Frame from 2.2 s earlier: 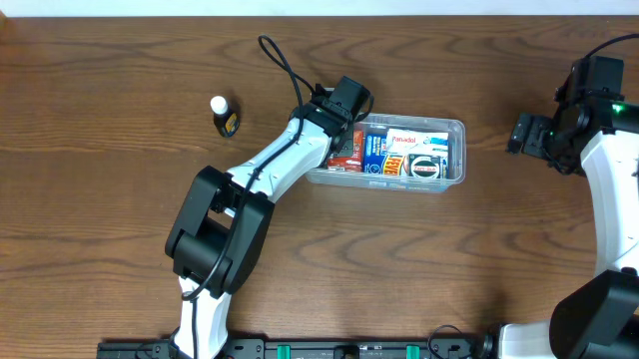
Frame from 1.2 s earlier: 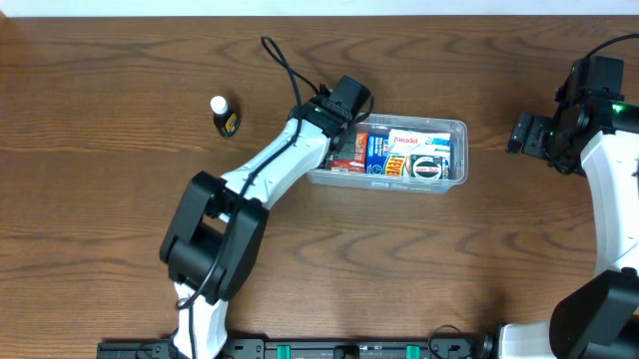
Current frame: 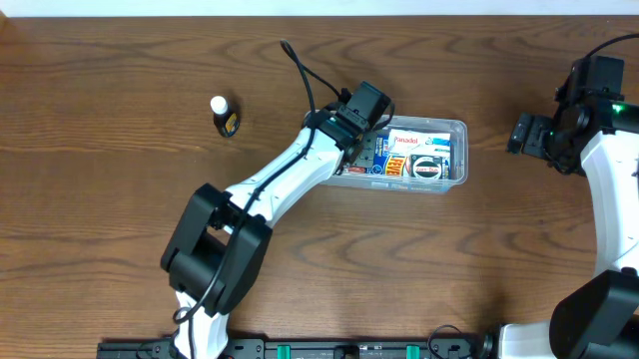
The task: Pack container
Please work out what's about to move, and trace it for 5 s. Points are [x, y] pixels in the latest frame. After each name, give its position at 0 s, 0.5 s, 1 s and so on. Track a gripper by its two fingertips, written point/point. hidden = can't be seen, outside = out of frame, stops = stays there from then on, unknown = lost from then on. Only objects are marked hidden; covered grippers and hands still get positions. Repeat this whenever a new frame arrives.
robot's left gripper: [351, 150]/[352, 150] [350, 156]/[351, 156] [351, 151]/[352, 151] [233, 84]/[273, 82] [181, 90]/[236, 88] [197, 107]/[244, 117] [199, 105]/[244, 118] [203, 106]/[241, 119] [208, 109]/[239, 120] [214, 111]/[234, 118] [218, 112]/[231, 116]

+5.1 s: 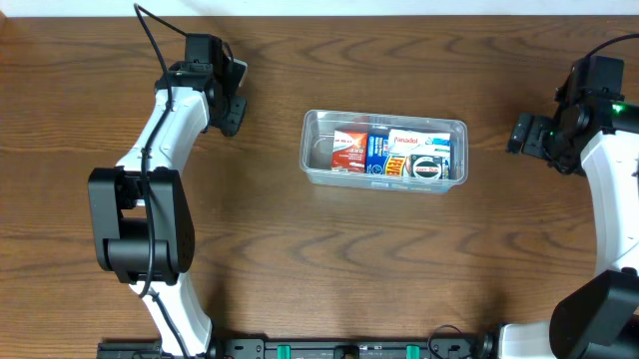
robot's left gripper: [218, 112]/[231, 116] [218, 112]/[230, 115] [212, 99]/[226, 99] [267, 113]/[281, 114] [296, 125]/[310, 127] [309, 138]/[322, 139] [316, 139]/[328, 141] [319, 154]/[332, 157] [318, 153]/[330, 155] [312, 144]/[325, 144] [311, 145]/[324, 146]

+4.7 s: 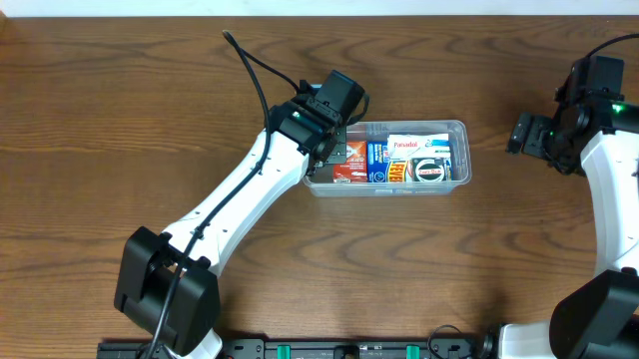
robot's left gripper: [311, 146]/[323, 146] [313, 148]/[325, 149] [315, 153]/[327, 153] [316, 154]/[327, 155] [311, 153]/[333, 154] [311, 153]/[334, 154] [307, 144]/[330, 145] [286, 118]/[311, 117] [188, 113]/[240, 100] stops

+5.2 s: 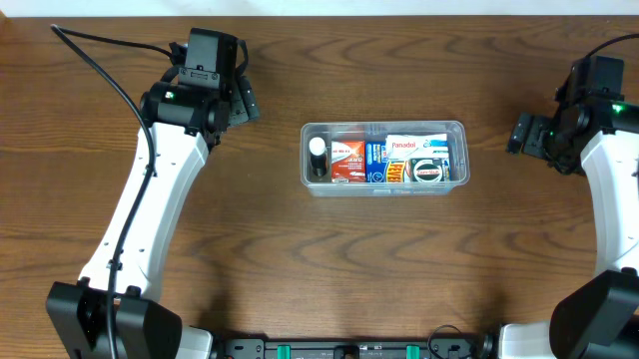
robot's left gripper: [184, 113]/[237, 100] [184, 113]/[237, 100] [184, 114]/[237, 100] [184, 114]/[237, 100] [184, 114]/[237, 100] [184, 114]/[237, 100] [184, 114]/[237, 100] [184, 114]/[237, 100] [162, 142]/[218, 125] [150, 238]/[202, 217] [150, 240]/[198, 217]
robot's right gripper: [516, 143]/[568, 160] [485, 139]/[545, 146] [476, 175]/[532, 176] [469, 186]/[521, 186] [466, 198]/[516, 200] stops

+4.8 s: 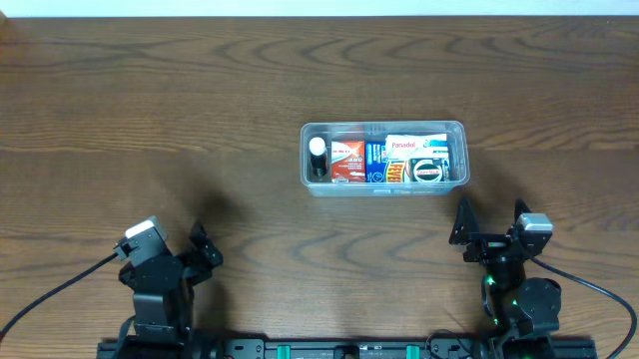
robot's left gripper: [148, 246]/[197, 223] [154, 221]/[200, 199] [151, 226]/[194, 203] [146, 223]/[194, 203] [146, 220]/[198, 205] [155, 214]/[209, 206] [158, 213]/[212, 207] [150, 215]/[204, 207] stops

